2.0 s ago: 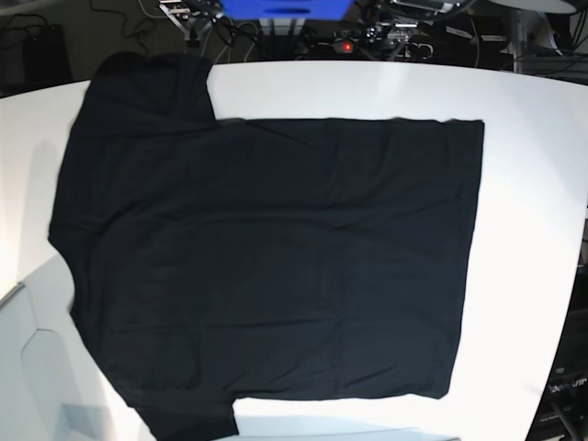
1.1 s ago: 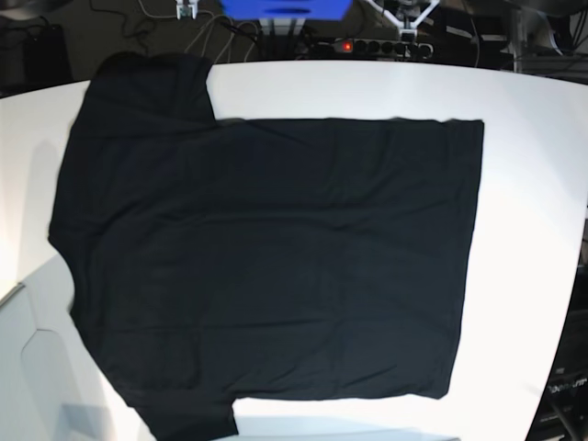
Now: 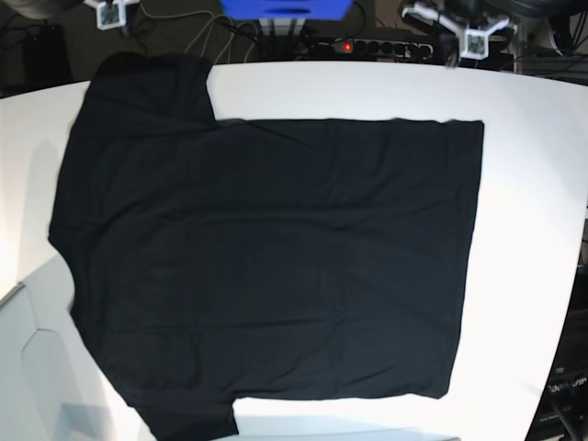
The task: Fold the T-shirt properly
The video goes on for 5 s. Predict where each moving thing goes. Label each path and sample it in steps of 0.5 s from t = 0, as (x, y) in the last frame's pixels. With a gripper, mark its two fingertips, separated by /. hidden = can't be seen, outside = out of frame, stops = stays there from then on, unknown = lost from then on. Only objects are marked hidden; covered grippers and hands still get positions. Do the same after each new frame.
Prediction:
robot's left gripper: (448, 62)/(445, 61) (476, 118)/(443, 119) (502, 123)/(476, 133) (482, 129)/(460, 134) (471, 127)/(470, 128) (470, 127)/(470, 127) (470, 127)/(469, 127) (483, 123)/(482, 124) (490, 131)/(489, 131) stops
robot's right gripper: (128, 33)/(127, 33) (128, 86)/(103, 89) (126, 95)/(101, 98) (127, 95)/(101, 98) (115, 104)/(89, 106) (104, 130)/(80, 130) (95, 125)/(74, 124) (97, 125)/(95, 125) (84, 144)/(83, 144) (81, 119)/(77, 119) (109, 110)/(81, 113)

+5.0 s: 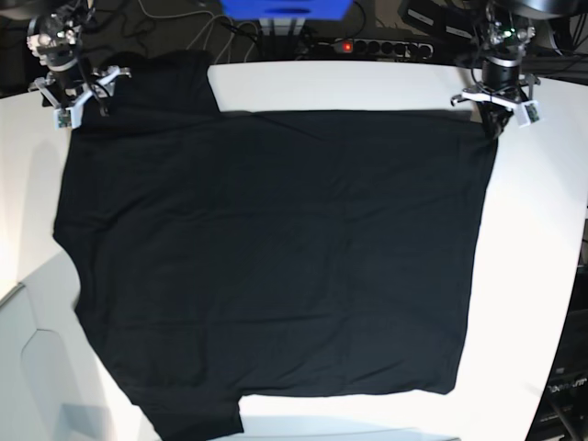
black T-shirt: (263, 247) (263, 247) (262, 246) (262, 250) (264, 273) (270, 298) (272, 304) (272, 305) (272, 306) (272, 308) (271, 311)
robot's left gripper: (490, 131)/(489, 131) (490, 131)/(489, 131) (490, 131)/(489, 131) (497, 138)/(496, 138) (513, 182)/(511, 182) (518, 224)/(517, 224) (501, 254)/(500, 254) (503, 265)/(502, 266) (501, 266)/(500, 267) (502, 272)/(501, 273) (503, 297)/(502, 297)
robot's right gripper: (109, 110)/(81, 113) (109, 109)/(82, 113) (96, 110)/(95, 110) (83, 139)/(81, 139) (81, 186)/(80, 186) (98, 250)/(97, 250) (113, 286)/(112, 286) (128, 306)/(127, 306) (138, 320)/(137, 320) (137, 325)/(136, 325) (128, 325)/(127, 325)

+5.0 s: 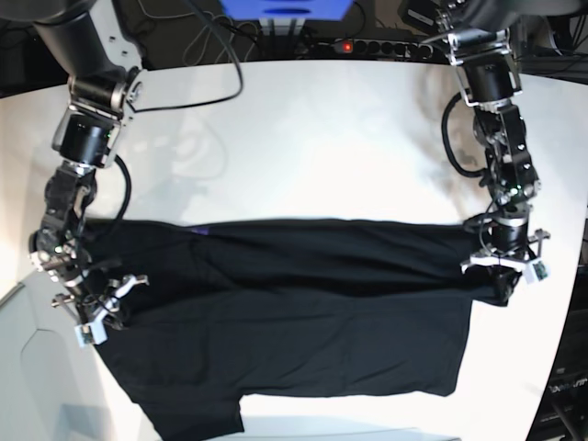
black T-shirt: (271, 311) (271, 311) (271, 311) (271, 311) (272, 311) (270, 305) (270, 299) (273, 303) (272, 254) (278, 209) (278, 196)
robot's left gripper: (503, 297)/(502, 297) (493, 296)/(492, 296) (502, 285)/(478, 295) (498, 233)/(477, 243) (480, 235)/(471, 239) (477, 234)/(476, 235) (483, 219)/(481, 219) (514, 239)/(513, 239) (492, 176)/(490, 177) (494, 124)/(492, 124) (492, 106)/(490, 107)
robot's right gripper: (128, 325)/(127, 325) (128, 325)/(127, 325) (137, 330)/(115, 335) (112, 318)/(86, 323) (88, 254)/(65, 256) (81, 242)/(75, 243) (59, 231)/(56, 231) (44, 278)/(40, 278) (60, 195)/(57, 195) (71, 140)/(67, 140) (75, 120)/(71, 120)

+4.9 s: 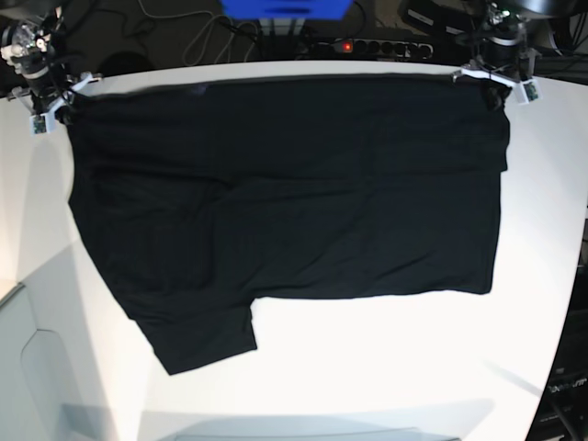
black T-shirt: (278, 197) (277, 195) (277, 195) (277, 195) (277, 195) (277, 195) (277, 195) (277, 194) (280, 184) (281, 164) (281, 151)
robot's left gripper: (493, 107)/(491, 108) (501, 105)/(484, 109) (540, 126)/(516, 136) (526, 227)/(502, 238) (510, 266)/(488, 278) (503, 280)/(482, 292) (481, 283)/(458, 291) (469, 285)/(468, 285) (491, 269)/(490, 269) (504, 239)/(502, 239) (513, 176)/(512, 176)
robot's right gripper: (75, 120)/(71, 121) (79, 117)/(65, 120) (63, 166)/(40, 168) (115, 268)/(94, 272) (126, 302)/(107, 302) (127, 298)/(111, 296) (123, 296)/(121, 296) (122, 297)/(120, 297) (107, 301)/(105, 301) (97, 253)/(94, 254) (98, 209)/(96, 209)

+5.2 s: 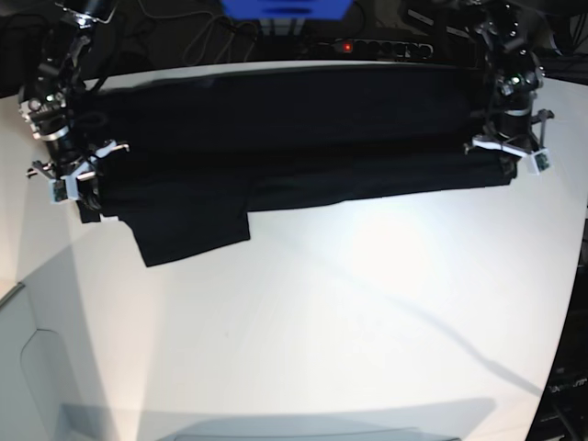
black T-shirt: (281, 147) (281, 147) (281, 147) (281, 147) (281, 147) (281, 147) (283, 145) (289, 140) stops
robot's left gripper: (507, 169)/(506, 169) (514, 165)/(496, 171) (515, 171)/(497, 178) (507, 175)/(506, 175) (511, 180)/(510, 181) (511, 180)/(510, 181) (521, 186)/(519, 186) (519, 172)/(518, 173) (515, 151)/(513, 151) (507, 128)/(506, 128) (500, 123)/(499, 123)
robot's right gripper: (100, 206)/(98, 206) (108, 200)/(89, 205) (117, 241)/(96, 245) (142, 261)/(124, 266) (143, 244)/(125, 248) (145, 241)/(144, 241) (127, 222)/(127, 222) (77, 164)/(76, 164) (88, 125)/(87, 125) (84, 113)/(83, 113) (88, 124)/(87, 124)

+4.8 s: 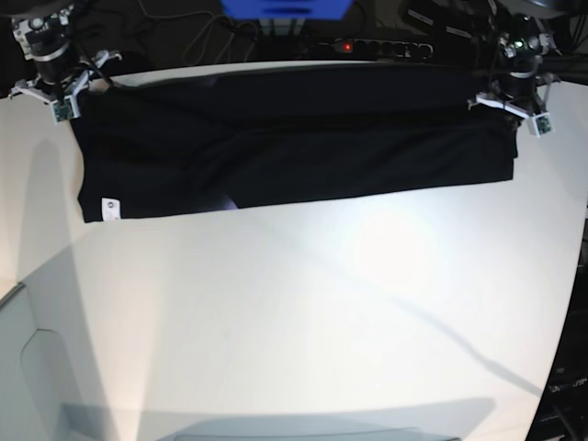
black T-shirt: (292, 139) (292, 138) (291, 138) (291, 142) (293, 148) (293, 154) (267, 163) (241, 167) (235, 167) stops
robot's left gripper: (511, 127)/(510, 127) (495, 120)/(494, 120) (507, 114)/(484, 120) (510, 109)/(487, 115) (515, 110)/(496, 120) (498, 127)/(495, 128) (427, 189)/(424, 189) (260, 172)/(257, 170) (257, 182)/(253, 180) (275, 204)/(232, 180) (379, 201)/(370, 201)
robot's right gripper: (80, 113)/(80, 113) (114, 131)/(114, 132) (126, 124)/(125, 124) (130, 134)/(129, 134) (137, 139)/(136, 139) (137, 139)/(137, 139) (138, 143)/(137, 144) (138, 147)/(137, 147) stops

